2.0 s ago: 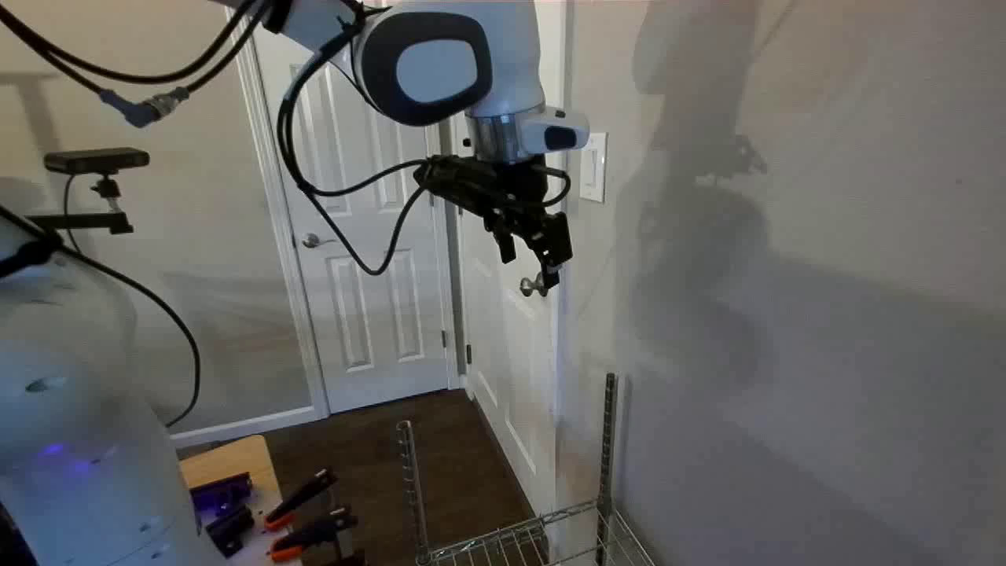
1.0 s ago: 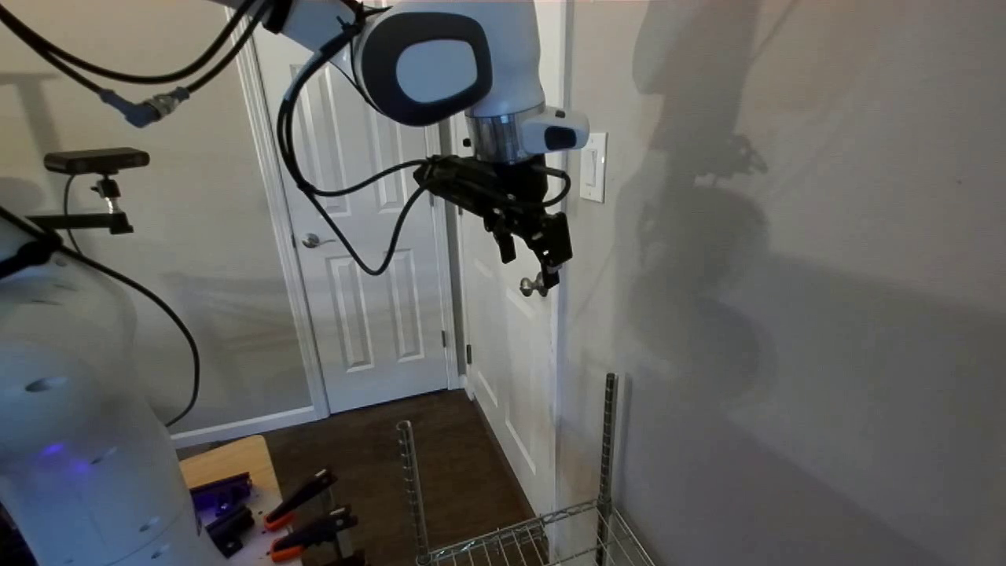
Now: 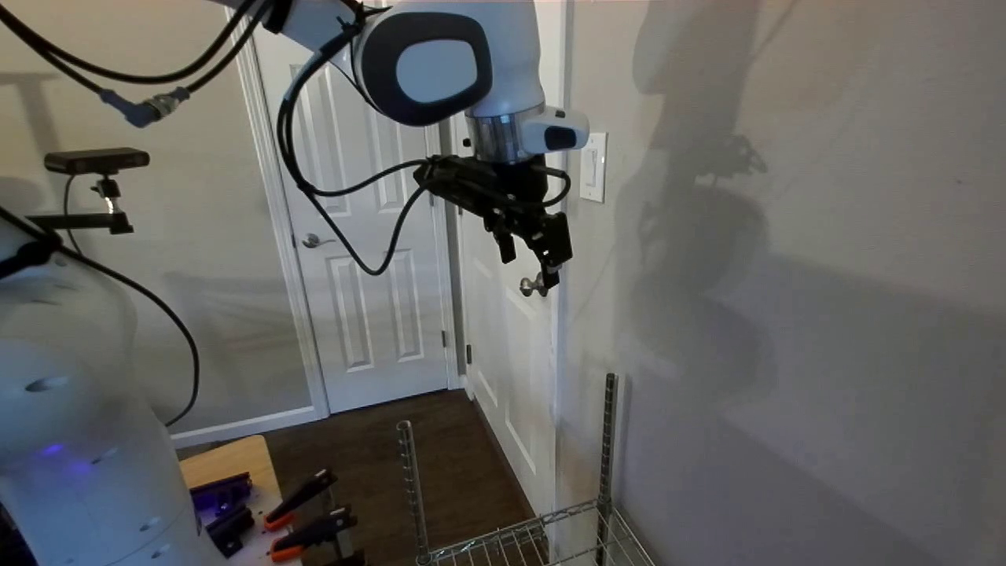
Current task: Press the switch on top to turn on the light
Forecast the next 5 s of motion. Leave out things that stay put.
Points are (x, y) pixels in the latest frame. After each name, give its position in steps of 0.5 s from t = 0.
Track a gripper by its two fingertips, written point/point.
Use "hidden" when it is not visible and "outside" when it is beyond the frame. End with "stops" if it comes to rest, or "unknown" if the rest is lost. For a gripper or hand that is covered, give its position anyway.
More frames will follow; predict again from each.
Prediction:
gripper: (550, 285)/(511, 263) (550, 285)/(511, 263) (535, 297)/(498, 274) (504, 290)/(469, 278) (495, 265)/(480, 262) (494, 238)/(493, 238) (523, 214)/(522, 215) (546, 184)/(545, 184) (564, 170)/(562, 170) (575, 157)/(574, 158) (567, 162)/(566, 163)

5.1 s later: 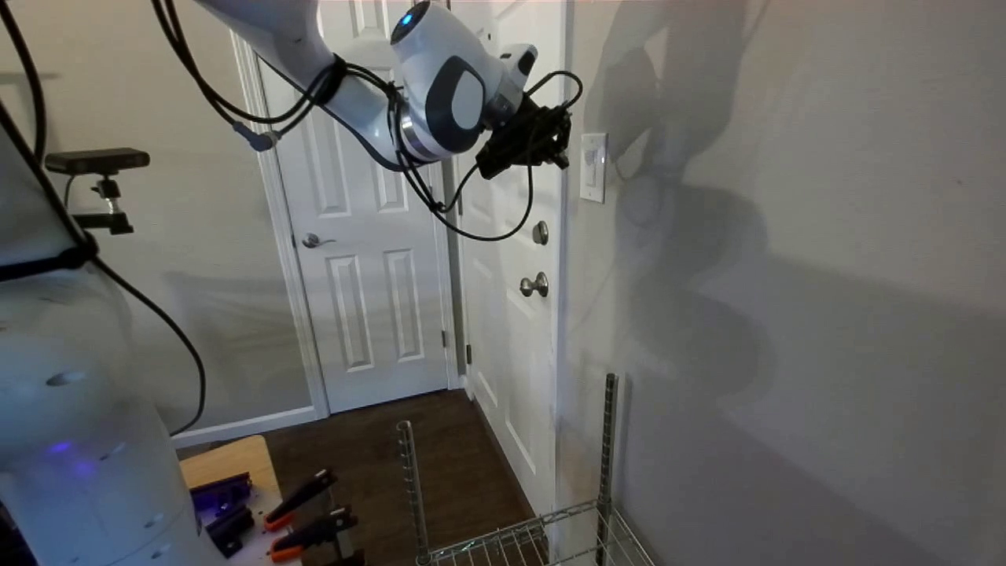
gripper: (565, 164)/(563, 165) (559, 166)/(557, 167) (543, 181)/(541, 182) (533, 200)/(531, 200) (541, 200)/(540, 200) (541, 200)/(540, 201) (547, 195)/(545, 195) (578, 179)/(577, 179) (586, 171)/(585, 172) (576, 165)/(575, 166) (582, 146)/(581, 147)

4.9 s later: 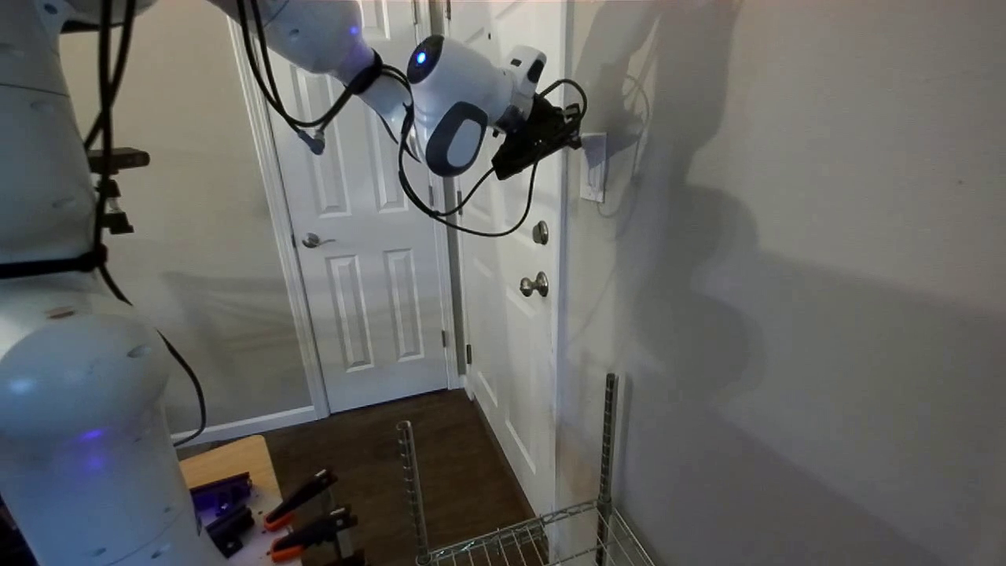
gripper: (578, 143)/(577, 144) (582, 148)/(581, 149) (584, 149)/(583, 150) (584, 150)/(583, 150) (580, 154)/(578, 154) (582, 157)/(571, 160) (582, 156)/(562, 161) (578, 142)/(565, 145) (587, 155)/(586, 155) (559, 164)/(559, 164) (555, 154)/(555, 154)

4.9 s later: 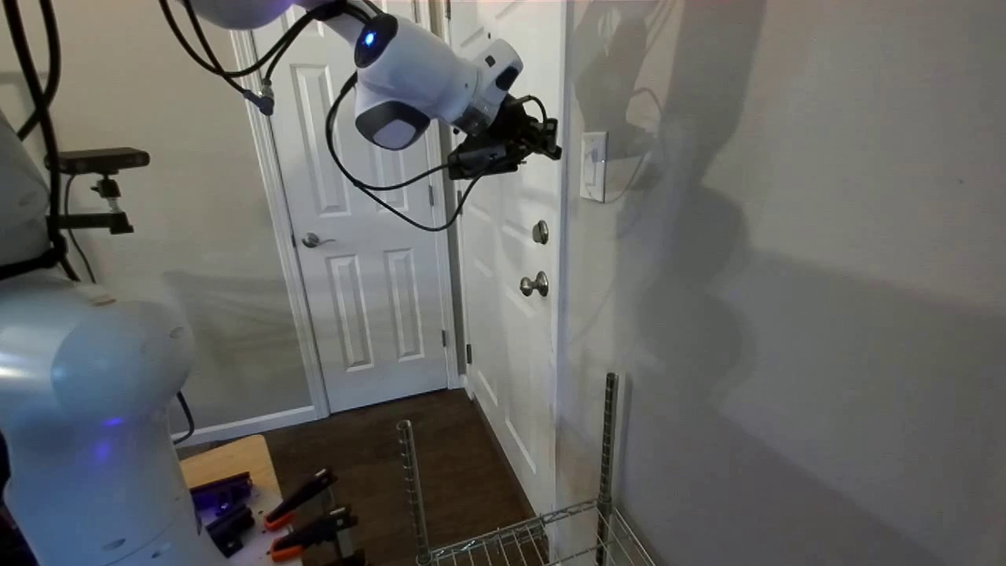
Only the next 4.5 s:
gripper: (557, 155)/(557, 155) (543, 152)/(542, 152) (558, 145)/(557, 145) (576, 157)/(576, 157) (585, 156)/(585, 157) (589, 157)/(588, 157) (588, 156)/(588, 157) (571, 173)/(570, 173) (529, 215)/(526, 215) (537, 215)/(528, 214)

